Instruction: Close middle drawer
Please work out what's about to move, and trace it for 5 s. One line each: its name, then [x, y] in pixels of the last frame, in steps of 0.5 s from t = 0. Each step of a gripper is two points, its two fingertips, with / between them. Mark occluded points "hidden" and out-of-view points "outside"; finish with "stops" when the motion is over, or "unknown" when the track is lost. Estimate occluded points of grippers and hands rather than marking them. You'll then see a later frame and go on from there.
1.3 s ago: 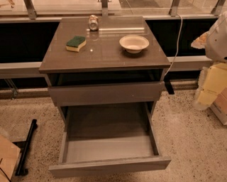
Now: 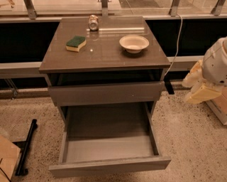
gray wooden drawer: [109, 139] [109, 139] [109, 139] [109, 139] [109, 139] [109, 139] [109, 139] [109, 139] [109, 139] [109, 138] [109, 133]
robot gripper with yellow fingers: [183, 84]/[186, 100] [181, 104]/[182, 113] [176, 118]/[177, 123] [171, 128]/[173, 133] [167, 143]/[169, 147] [163, 160]/[165, 164] [159, 167]/[161, 172] [157, 170]/[159, 174] [151, 170]/[153, 175] [144, 168]/[146, 171] [141, 164]/[143, 167]

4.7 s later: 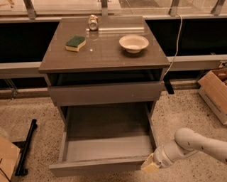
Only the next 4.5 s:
gray wooden drawer: [109, 138] [108, 131] [108, 123] [108, 123] [108, 121] [107, 119] [107, 117] [107, 113] [107, 110] [107, 109]
robot gripper with yellow fingers: [142, 167]/[143, 170] [141, 163]/[142, 166] [139, 159]/[140, 162] [137, 145]/[139, 148] [136, 139]/[138, 142] [136, 137]/[137, 140] [135, 135]/[137, 138] [135, 133]/[136, 136] [135, 130]/[136, 134] [135, 125]/[134, 130]

